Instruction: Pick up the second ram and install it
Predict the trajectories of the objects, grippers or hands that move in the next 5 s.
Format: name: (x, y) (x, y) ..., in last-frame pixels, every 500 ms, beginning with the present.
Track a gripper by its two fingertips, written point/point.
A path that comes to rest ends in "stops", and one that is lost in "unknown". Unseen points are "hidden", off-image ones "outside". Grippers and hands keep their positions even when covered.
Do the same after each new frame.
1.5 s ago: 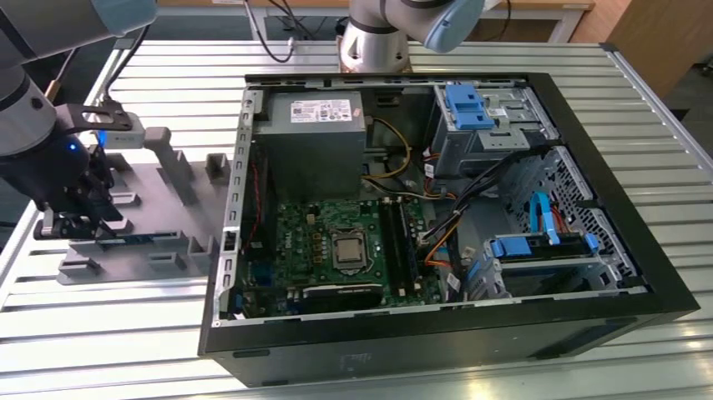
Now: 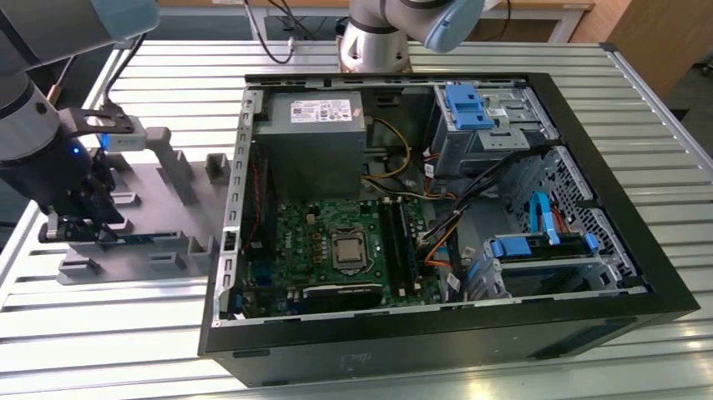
gripper: (119, 223)/(114, 240) (120, 225)/(115, 242) (122, 226)/(117, 243) (122, 228)/(117, 245) (123, 229)/(118, 246) (123, 232)/(120, 244) stops

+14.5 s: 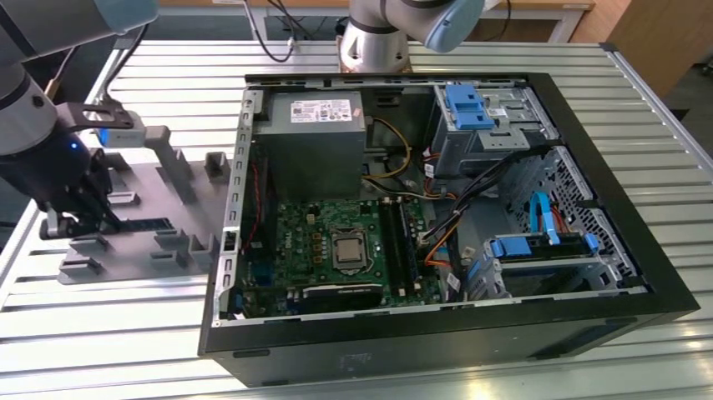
dark green RAM stick: (119, 227) (118, 225) (116, 224) (115, 223) (115, 222) (114, 221) (113, 220) (111, 219) stops
gripper: (117, 229)/(116, 232) (115, 228)/(114, 230) (114, 227)/(113, 229) (113, 226)/(113, 228) (113, 226)/(112, 228) (112, 224)/(111, 227) (111, 223)/(110, 226) (109, 222)/(109, 224) stops

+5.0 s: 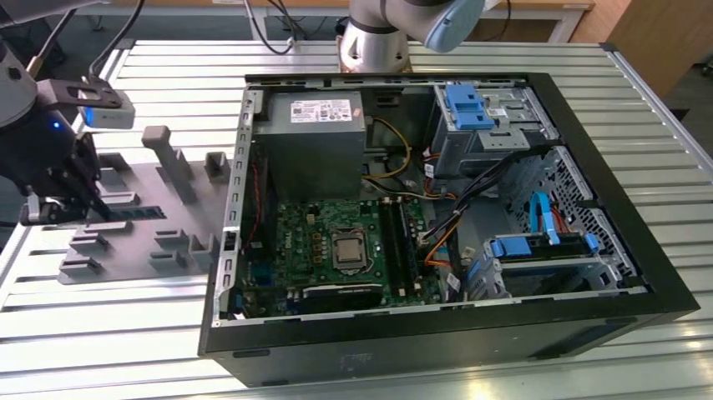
dark green RAM stick: (108, 214) (107, 214) (107, 213) (106, 212) (105, 211) (104, 209) (103, 207) (102, 206) stops
gripper: (106, 218)/(105, 221) (105, 217)/(104, 220) (104, 216)/(103, 219) (103, 215)/(102, 218) (102, 214)/(101, 217) (101, 213)/(100, 215) (100, 212)/(99, 214) (99, 210)/(98, 213) stops

